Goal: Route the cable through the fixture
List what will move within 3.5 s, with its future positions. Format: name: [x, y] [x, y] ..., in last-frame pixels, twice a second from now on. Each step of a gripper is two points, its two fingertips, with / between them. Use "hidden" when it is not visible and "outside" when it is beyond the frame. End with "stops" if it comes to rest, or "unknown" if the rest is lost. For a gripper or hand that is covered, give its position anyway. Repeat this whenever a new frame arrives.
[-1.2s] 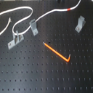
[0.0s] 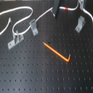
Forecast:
robot gripper: [82, 10]/[83, 9] [81, 13]/[82, 12] [80, 16]/[81, 15] [80, 17]/[81, 16] [80, 17]/[82, 15] [78, 16]/[79, 15] [76, 17]/[78, 16] [77, 18]/[79, 17]

